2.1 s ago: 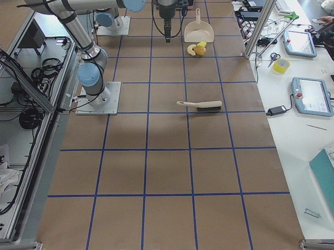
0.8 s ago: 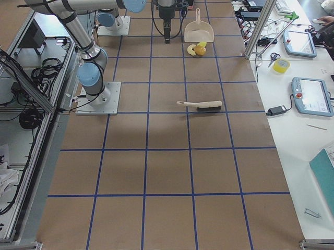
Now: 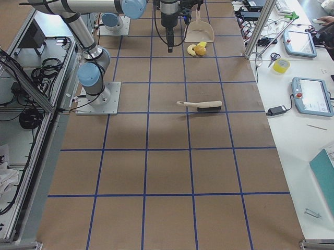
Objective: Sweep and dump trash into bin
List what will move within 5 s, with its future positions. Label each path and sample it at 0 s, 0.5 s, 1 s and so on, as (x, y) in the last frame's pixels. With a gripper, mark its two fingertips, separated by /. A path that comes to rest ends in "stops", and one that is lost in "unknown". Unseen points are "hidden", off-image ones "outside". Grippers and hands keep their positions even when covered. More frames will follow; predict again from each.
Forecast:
beige hand brush: (202, 106) (202, 106) (202, 106) (202, 106) (202, 106) (202, 106) (202, 106) (203, 106) (204, 105) (205, 104) (207, 95)
robot's left gripper: (198, 12)/(189, 16) (201, 12)/(191, 14) (202, 15)/(191, 16) (202, 16)/(192, 16) (202, 18)/(192, 18) (201, 19)/(193, 19) stops
robot's right gripper: (169, 42)/(170, 52) (169, 65)/(171, 77) (173, 83)/(175, 96) (177, 93)/(179, 106) (179, 95)/(180, 108) (181, 100)/(183, 111) (182, 101)/(183, 112) (182, 102)/(183, 110) (183, 102)/(183, 109) (184, 103)/(184, 107) (188, 95)/(189, 98)

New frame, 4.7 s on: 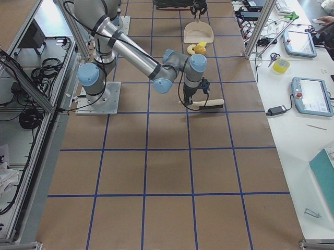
beige hand brush: (205, 104) (208, 89) (204, 78) (199, 68) (194, 59) (191, 56) (188, 54) (190, 49) (192, 44) (194, 40) (193, 35)
yellow sponge piece: (201, 45) hidden hidden hidden (201, 45) (201, 45) (201, 45) (203, 42) (205, 39) (205, 36) (205, 34)
orange-brown toy potato: (200, 51) hidden hidden hidden (200, 50) (200, 50) (199, 50) (201, 46) (202, 42) (204, 39) (205, 37)
pale curved croissant: (191, 50) hidden hidden hidden (191, 50) (191, 49) (191, 49) (191, 45) (192, 41) (192, 37) (192, 35)
robot's right gripper: (185, 102)/(185, 106) (189, 88)/(189, 91) (187, 69)/(187, 72) (182, 56)/(181, 59) (177, 51)/(176, 54) (173, 49)/(172, 52) (172, 47)/(171, 50) (173, 43)/(172, 45) (176, 38)/(175, 40) (176, 35)/(175, 37) (177, 30)/(176, 33)

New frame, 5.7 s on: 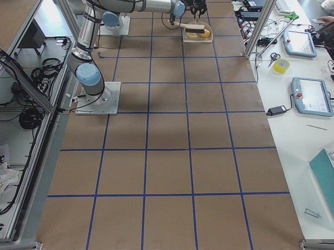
beige hand brush: (192, 28) (192, 26) (193, 25) (195, 26) (199, 35) (203, 43) (203, 43) (200, 42) (198, 40) (198, 36) (198, 32)
orange-brown toy potato: (204, 34) (202, 36) (200, 39) (199, 41) (199, 40) (200, 40) (200, 39) (200, 38) (200, 36) (202, 36) (204, 36)
robot's right gripper: (174, 23)/(173, 26) (174, 18)/(173, 21) (174, 16)/(173, 18) (178, 20)/(177, 23) (183, 28)/(182, 31) (186, 39)/(185, 41) (186, 43)/(186, 45) (183, 40)/(183, 42) (182, 35)/(182, 37) (180, 30)/(180, 32) (181, 29)/(181, 31)

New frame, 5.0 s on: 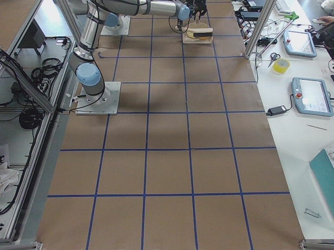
beige hand brush: (198, 32) (203, 36) (207, 41) (210, 57) (212, 77) (213, 93) (210, 99) (208, 105) stops
beige dustpan: (198, 31) (198, 31) (198, 31) (199, 24) (201, 16) (201, 9) hidden hidden hidden hidden hidden
yellow sponge piece: (200, 32) (200, 32) (200, 32) (200, 25) (200, 17) (199, 11) hidden hidden hidden hidden hidden
orange-brown toy potato: (204, 36) (205, 35) (205, 35) (206, 27) (206, 17) (207, 10) hidden hidden hidden hidden hidden
pale curved croissant: (191, 35) (192, 35) (193, 34) (194, 27) (194, 19) (194, 12) hidden hidden hidden hidden hidden
robot's left gripper: (199, 21)/(195, 21) (199, 21)/(195, 21) (199, 21)/(195, 21) (200, 20)/(196, 20) (197, 12)/(193, 12) (193, 3)/(189, 3) outside outside outside outside outside
robot's right gripper: (181, 29)/(181, 31) (185, 29)/(184, 32) (188, 35)/(188, 37) (190, 52)/(190, 54) (193, 74)/(193, 77) (191, 94)/(192, 98) (189, 100)/(190, 103) (187, 102)/(187, 105) stops

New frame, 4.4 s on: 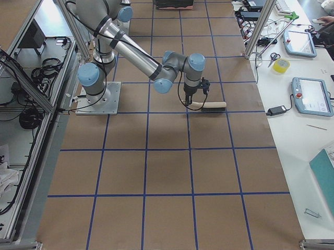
beige dustpan: hidden hidden hidden hidden hidden hidden (194, 20) (195, 24) (197, 29) stops
robot's left gripper: outside outside outside outside outside outside (200, 7)/(196, 6) (199, 15)/(196, 14) (199, 18)/(195, 17) stops
robot's right gripper: (187, 102)/(187, 105) (187, 102)/(187, 105) (189, 96)/(190, 106) (190, 86)/(191, 98) (190, 76)/(190, 88) (188, 61)/(189, 72) (190, 44)/(191, 54) (190, 42)/(191, 52) stops

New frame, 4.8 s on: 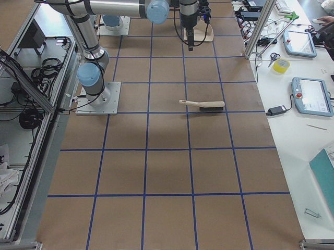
robot's left gripper: (200, 19)/(196, 19) (199, 19)/(196, 19) (201, 19)/(194, 19) (203, 14)/(194, 14) (198, 3)/(190, 4) outside outside outside outside stops

